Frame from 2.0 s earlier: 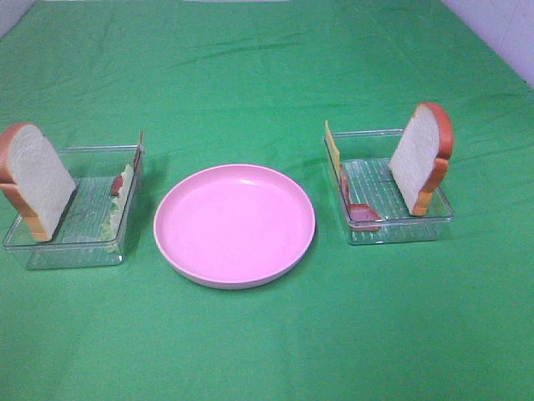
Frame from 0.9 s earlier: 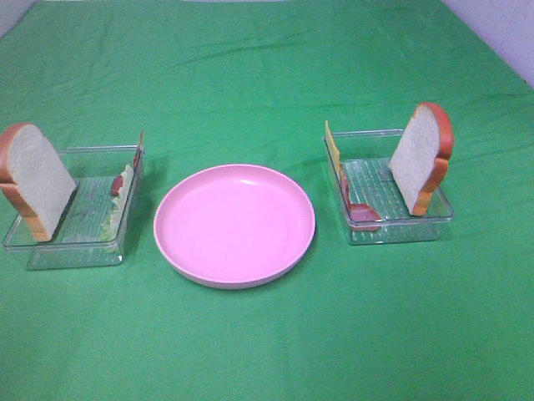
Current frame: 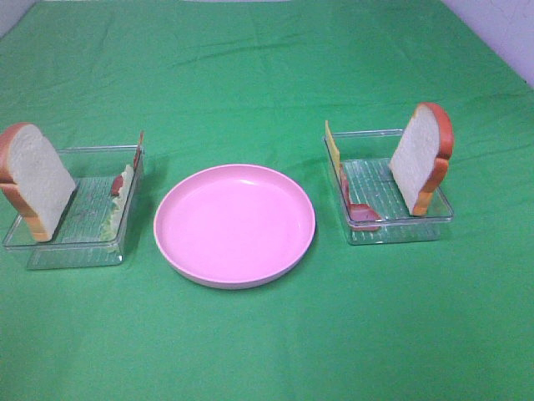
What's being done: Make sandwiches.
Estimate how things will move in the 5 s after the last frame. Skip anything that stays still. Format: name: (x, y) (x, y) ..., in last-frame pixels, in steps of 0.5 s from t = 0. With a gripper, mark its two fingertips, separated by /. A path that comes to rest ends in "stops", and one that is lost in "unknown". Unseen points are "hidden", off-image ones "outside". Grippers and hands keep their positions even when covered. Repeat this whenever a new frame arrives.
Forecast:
white bread slice: (35, 181) (35, 181) (35, 181) (35, 181) (35, 181) (35, 181) (38, 182) (22, 131) (40, 67) (123, 88) (208, 170)
left gripper: outside outside outside outside (0, 147)/(47, 149) (0, 163)/(57, 165) (13, 168)/(45, 169) (6, 109)/(16, 110) (10, 37)/(22, 34) (86, 70)/(109, 62) (179, 162)/(202, 153)

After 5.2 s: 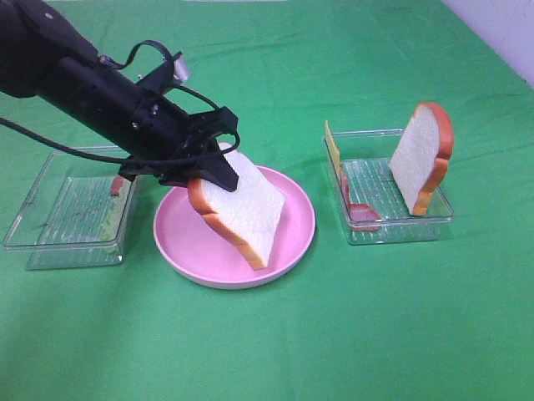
white bread slice: (238, 204) (252, 209) (253, 214) (247, 216) (243, 219) (239, 224) (236, 229) stops
pale green lettuce leaf: (118, 206) (118, 206) (118, 206) (118, 206) (118, 206) (118, 206) (118, 206) (118, 206) (118, 206) (119, 201) (132, 191)
left gripper: (212, 196)/(234, 189) (230, 203)/(250, 195) (239, 208)/(259, 198) (210, 195)/(251, 186) (168, 188)/(221, 182) (128, 186)/(184, 184) (87, 184)/(147, 187) (98, 186)/(138, 188) (106, 193)/(135, 194) (117, 186)/(135, 188) (138, 172)/(144, 173)

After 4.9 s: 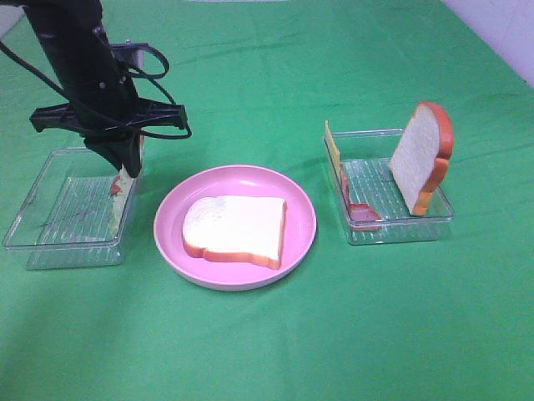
pale green lettuce leaf: (120, 195) (205, 165) (275, 163) (269, 195) (259, 206) (249, 216) (243, 220) stops
left gripper: (128, 175)/(135, 177) (199, 149)/(205, 149) (273, 148)/(278, 146) (264, 182)/(269, 181) (249, 190)/(254, 190) (234, 198)/(239, 198) (194, 184)/(241, 193) (157, 142)/(217, 151) (104, 128)/(166, 132) (110, 139)/(168, 143) (115, 150)/(170, 155)

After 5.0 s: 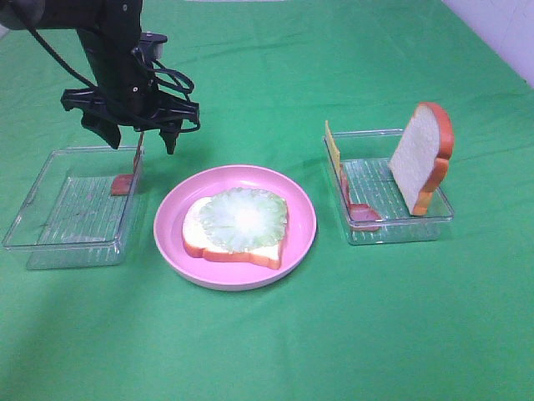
bacon strip: (131, 170) (131, 170) (131, 170) (132, 170) (131, 162) (205, 159) (273, 186) (266, 210) (255, 208) (254, 213) (259, 226)
left gripper: (115, 150)/(170, 155) (122, 151)/(168, 155) (132, 149)/(163, 151) (141, 150)/(153, 151) (139, 134)/(145, 135) (208, 129)/(213, 129) (270, 152)/(275, 150) (253, 175)/(259, 174) (228, 179)/(233, 178) (217, 179)/(229, 181) (180, 160)/(220, 174)

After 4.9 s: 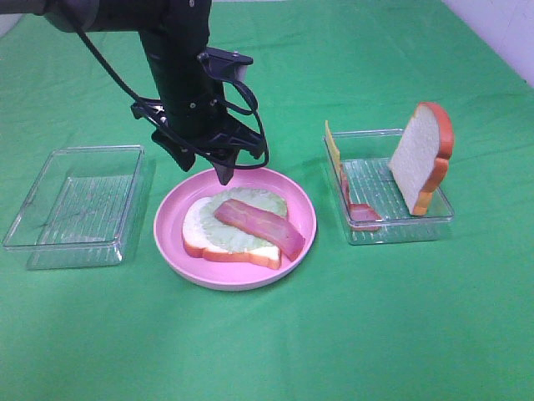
left gripper: (186, 171)/(224, 185) (141, 90)/(189, 107) (83, 53)/(139, 67) outside outside outside outside outside outside outside outside
right gripper: outside outside outside outside outside outside outside (511, 158)/(531, 176) (443, 130)/(498, 144) (368, 134)/(424, 136) (332, 154)/(386, 155)

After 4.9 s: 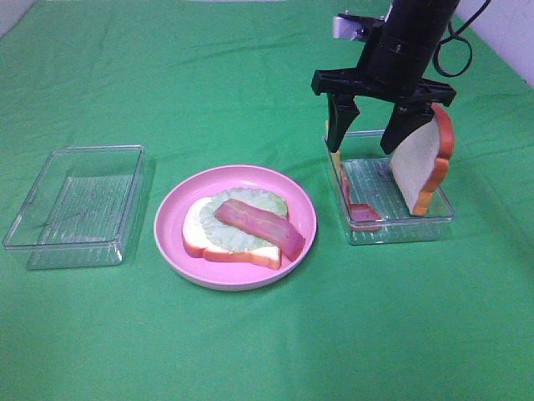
bacon strip: (355, 205) (355, 205) (355, 204) (359, 198) (363, 187) (369, 138) (332, 119) (259, 149) (197, 179) (213, 198) (222, 198)
right gripper: (332, 152)/(386, 154) (332, 163)/(383, 162) (336, 177)/(378, 173) (345, 179)/(371, 175) (354, 166)/(366, 163) (364, 116)/(371, 113) (329, 96)/(336, 94) (254, 126)/(261, 124) (192, 156)/(199, 154) (216, 174)/(222, 171) (230, 174)/(237, 171)

